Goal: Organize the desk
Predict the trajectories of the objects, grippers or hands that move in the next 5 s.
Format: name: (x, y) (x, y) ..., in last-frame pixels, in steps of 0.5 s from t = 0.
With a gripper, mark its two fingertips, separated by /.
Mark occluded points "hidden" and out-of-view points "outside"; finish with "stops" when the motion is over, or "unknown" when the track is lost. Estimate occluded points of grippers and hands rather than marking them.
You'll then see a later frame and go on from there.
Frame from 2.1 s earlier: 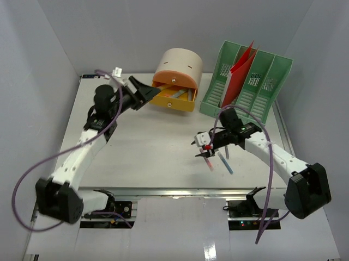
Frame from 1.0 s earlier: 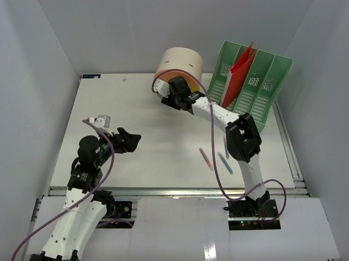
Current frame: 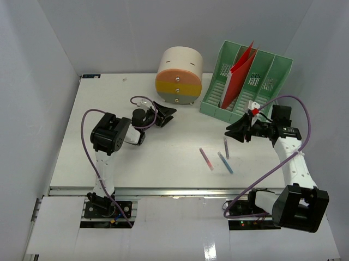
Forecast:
grey-green drawer: (178, 98) (178, 98) (179, 98) (177, 102) (175, 107) stops
grey-purple pen: (226, 148) (226, 148) (226, 148) (226, 148) (226, 148) (227, 148) (227, 146) (226, 144) hidden (179, 104) (179, 104)
robot's left gripper: (172, 116)/(175, 109) (174, 102)/(176, 97) (177, 99)/(178, 97) (175, 105)/(175, 103) (171, 121)/(175, 113) (153, 122)/(163, 116) (129, 136)/(141, 131) (144, 156)/(153, 150) (158, 167)/(169, 162) (187, 157)/(202, 151) (199, 158)/(213, 152)
robot's right gripper: (224, 133)/(225, 128) (227, 132)/(228, 127) (227, 132)/(229, 127) (227, 132)/(229, 127) (225, 135)/(232, 126) (226, 145)/(236, 142) (226, 144)/(229, 144) (206, 126)/(207, 124) (175, 105)/(178, 98) (208, 110)/(212, 102) (231, 125)/(236, 120)

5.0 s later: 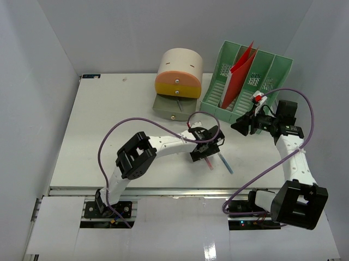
pink pen: (206, 159) (205, 160) (187, 163) hidden hidden (175, 104) (175, 104) hidden hidden hidden hidden
robot's left gripper: (199, 158)/(213, 152) (202, 159)/(204, 158) (182, 159)/(184, 158) (174, 110)/(175, 109) (174, 108)/(178, 97) (154, 118)/(164, 112) (135, 139)/(146, 136) (145, 161)/(152, 155) (146, 163)/(154, 157) stops
robot's right gripper: (231, 125)/(236, 120) (232, 126)/(237, 120) (232, 127)/(237, 121) (232, 128)/(236, 122) (228, 135)/(233, 130) (220, 167)/(226, 158) (224, 161)/(225, 160) (190, 116)/(190, 115) (174, 105)/(176, 97) (165, 120)/(165, 120) (172, 122)/(172, 121)

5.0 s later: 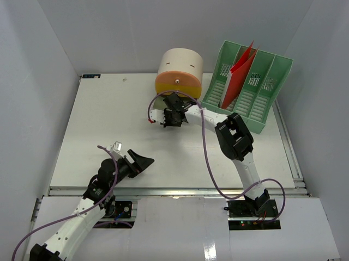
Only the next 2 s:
grey-green drawer: (174, 108) (176, 102) (178, 99) stops
robot's left gripper: (145, 165)/(153, 160) (144, 165)/(152, 159) (143, 164)/(152, 158) (143, 139)/(155, 143) (145, 127)/(158, 132)
robot's right gripper: (172, 124)/(172, 123) (175, 111)/(175, 107) (173, 117)/(174, 111) (203, 117)/(209, 101) (239, 133)/(253, 125)

